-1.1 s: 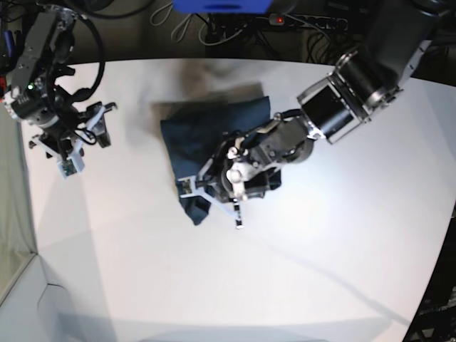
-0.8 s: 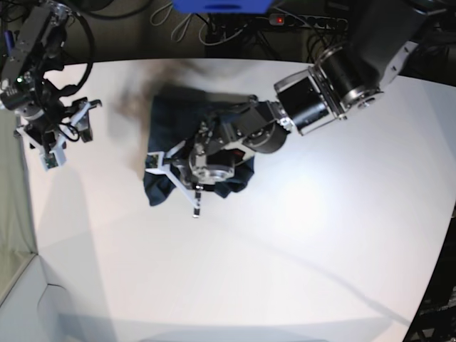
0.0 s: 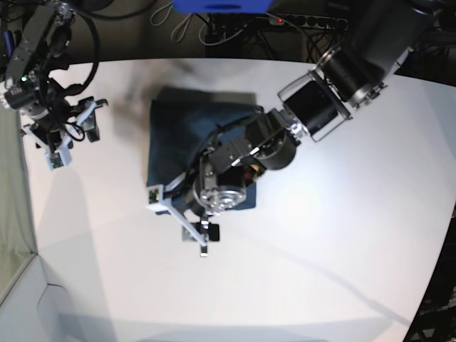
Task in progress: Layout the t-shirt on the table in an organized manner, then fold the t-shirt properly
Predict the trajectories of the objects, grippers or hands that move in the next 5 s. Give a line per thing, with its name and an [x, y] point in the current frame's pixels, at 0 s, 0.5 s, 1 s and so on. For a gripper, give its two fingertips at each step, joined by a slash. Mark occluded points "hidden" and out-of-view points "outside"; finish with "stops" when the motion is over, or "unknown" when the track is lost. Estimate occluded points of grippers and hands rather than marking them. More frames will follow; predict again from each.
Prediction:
robot's left gripper: [192, 229]/[192, 202] [289, 241]/[279, 222] [363, 193]/[362, 192] [416, 161]/[415, 160] [452, 112]/[451, 112] [449, 61]/[448, 61] [449, 64]/[448, 63] [449, 64]/[448, 63] [404, 46]/[404, 46] [336, 16]/[336, 16] [287, 1]/[287, 1]
robot's right gripper: [99, 140]/[76, 146] [152, 145]/[129, 156] [183, 129]/[182, 129] [190, 115]/[189, 116] [200, 125]/[199, 126] [233, 116]/[233, 117] [221, 102]/[220, 103] [213, 101]/[212, 102] [210, 66]/[209, 67] [182, 32]/[181, 33] [173, 15]/[172, 16]

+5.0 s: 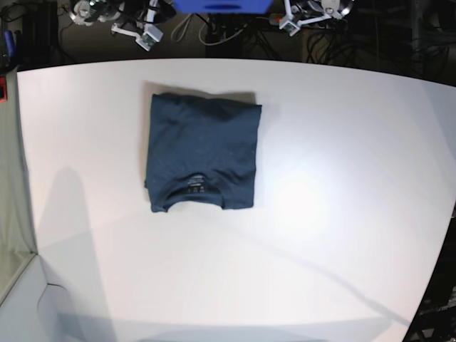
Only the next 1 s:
robot's left gripper: outside [278, 12]/[278, 12] [288, 18]/[288, 18]

